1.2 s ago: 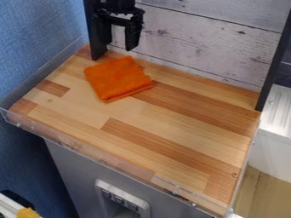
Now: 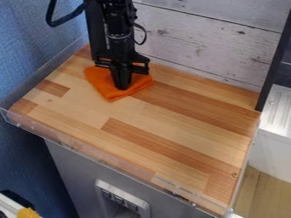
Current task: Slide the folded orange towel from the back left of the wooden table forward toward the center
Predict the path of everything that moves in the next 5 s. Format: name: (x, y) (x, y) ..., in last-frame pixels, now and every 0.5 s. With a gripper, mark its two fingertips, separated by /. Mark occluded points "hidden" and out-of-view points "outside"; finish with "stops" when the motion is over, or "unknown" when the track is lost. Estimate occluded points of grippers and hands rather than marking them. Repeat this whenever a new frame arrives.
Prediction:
folded orange towel: (119, 79) (125, 86) (134, 101) (139, 112) (141, 116) stops
black robot gripper: (120, 88)/(124, 89) (127, 97)/(132, 99) (134, 113)/(139, 115) (139, 123)/(143, 125) (139, 120)/(152, 124) (141, 105)/(171, 115) (152, 101)/(186, 112) (158, 103)/(192, 114) (160, 103)/(195, 115) (161, 101)/(197, 113) (163, 102)/(199, 113)

